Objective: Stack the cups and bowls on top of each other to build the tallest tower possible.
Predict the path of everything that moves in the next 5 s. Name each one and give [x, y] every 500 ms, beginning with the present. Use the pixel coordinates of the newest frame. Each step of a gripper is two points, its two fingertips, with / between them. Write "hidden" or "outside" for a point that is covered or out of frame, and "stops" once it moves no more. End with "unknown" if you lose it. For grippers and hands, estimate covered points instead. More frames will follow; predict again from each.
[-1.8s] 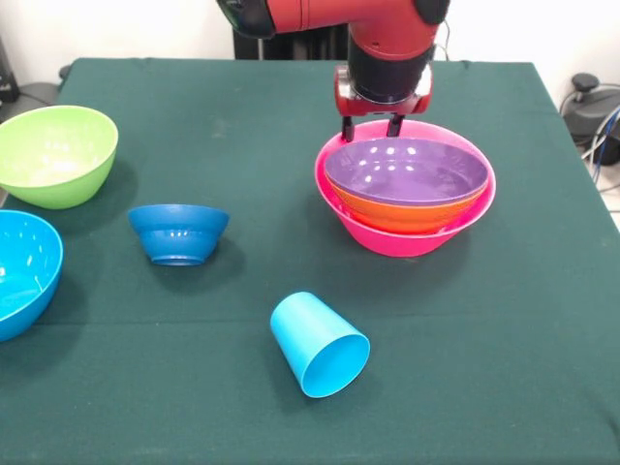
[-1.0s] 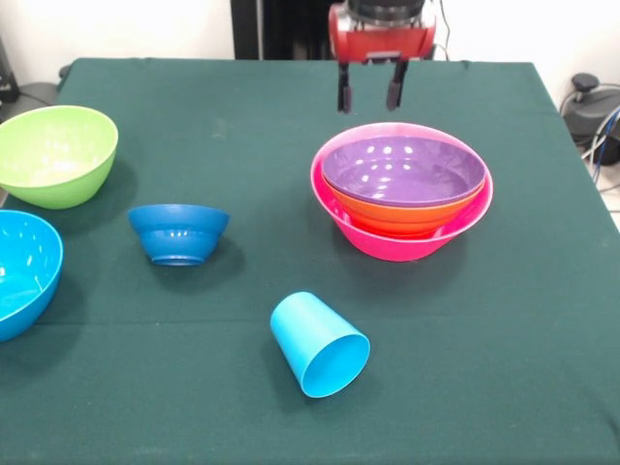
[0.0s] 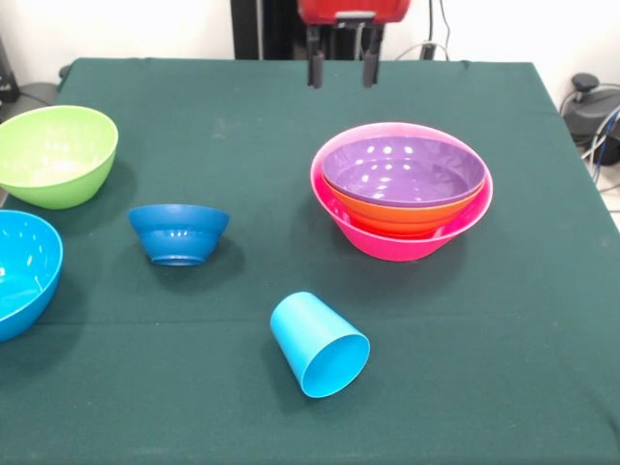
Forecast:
gripper: [366, 85]/[326, 86] [311, 111]/[272, 110] [273, 129]/[234, 128] [250, 142]/[211, 143] [209, 142]/[171, 145] [144, 122]/[105, 126] [123, 106]/[83, 110] [121, 104]/[80, 108] [136, 109]/[96, 113] [147, 109]/[108, 114] [150, 117]/[111, 122]

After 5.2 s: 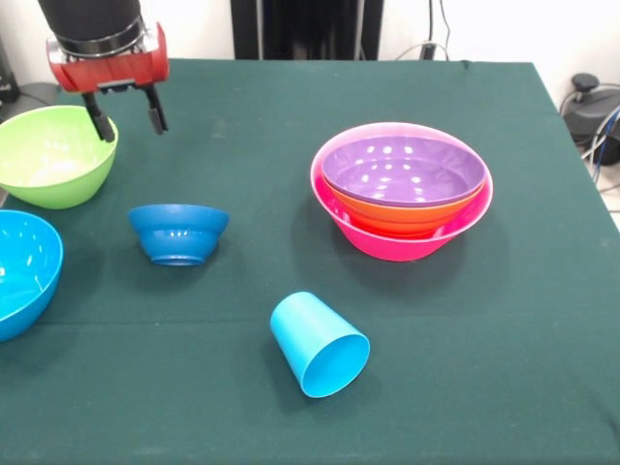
gripper: [158, 130]/[119, 136] [171, 143]/[134, 150] [172, 144]/[135, 150] [170, 143]/[133, 149] [153, 142]/[115, 148] [138, 142]/[99, 147] [119, 144]/[80, 147] [97, 140]/[58, 143] [110, 130]/[72, 133] [119, 123]/[81, 127] [129, 128]/[92, 132]

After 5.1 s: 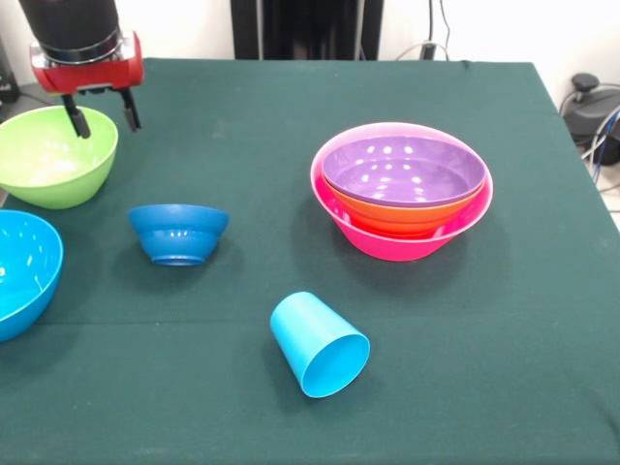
gripper: [138, 133]/[102, 137] [149, 143]/[114, 149] [149, 151]/[113, 156] [150, 153]/[114, 158] [153, 154]/[117, 160] [149, 156]/[113, 161] [136, 150]/[98, 155] [123, 148]/[84, 151] [132, 158]/[96, 160] [145, 160]/[110, 163] [139, 156]/[105, 158]

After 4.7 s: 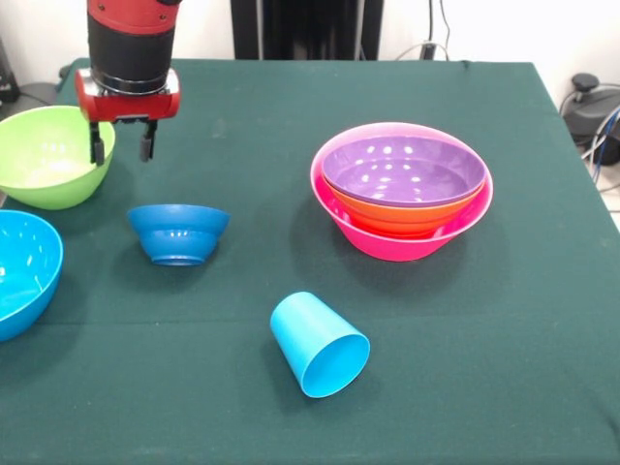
green bowl: [52, 156] [45, 153] [41, 153] [32, 150] [32, 151] [37, 151] [45, 144] [49, 144] [34, 156] [24, 159] [24, 159]
gripper: [145, 160]/[110, 163] [139, 156]/[104, 158] [113, 138]/[78, 138] [99, 125]/[64, 124] [97, 123]/[62, 122] [100, 127]/[64, 125] [115, 136]/[81, 135] [122, 138]/[89, 137] [117, 133]/[84, 131] [106, 125]/[71, 122] [103, 123]/[68, 120]

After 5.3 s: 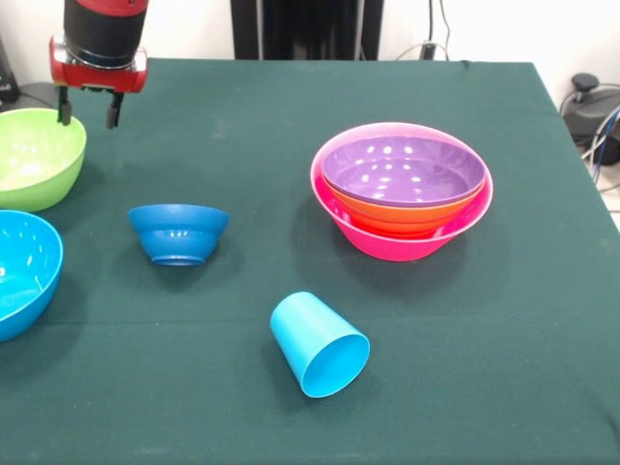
green bowl: [24, 159] [33, 155] [35, 153] [38, 144] [37, 143] [36, 146] [43, 147] [55, 139] [63, 121] [85, 102] [108, 86]
gripper: [114, 129]/[81, 127] [124, 133]/[92, 132] [124, 133]/[92, 132] [106, 136]/[106, 136] [101, 137]/[101, 137] [100, 139]/[100, 139] [112, 132]/[112, 132] [121, 116]/[121, 116] [130, 95]/[130, 95] [157, 75]/[157, 75] [183, 58]/[183, 58]

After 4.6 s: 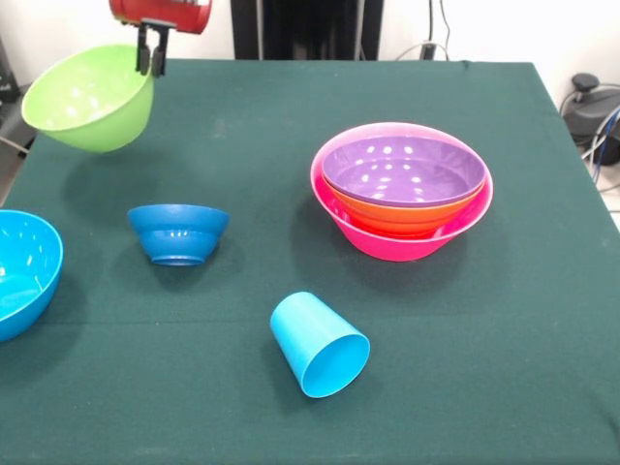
green bowl: [90, 98] [113, 83] [136, 57] [170, 30] [221, 18] [268, 19] [276, 27] [285, 41] [297, 48] [314, 49] [330, 58]
gripper: [155, 76]/[155, 76] [180, 61]/[180, 61] [205, 27]/[205, 27] outside outside outside outside [347, 8]/[347, 8] [370, 16]/[370, 16] [384, 16]/[384, 16] [397, 24]/[397, 24]

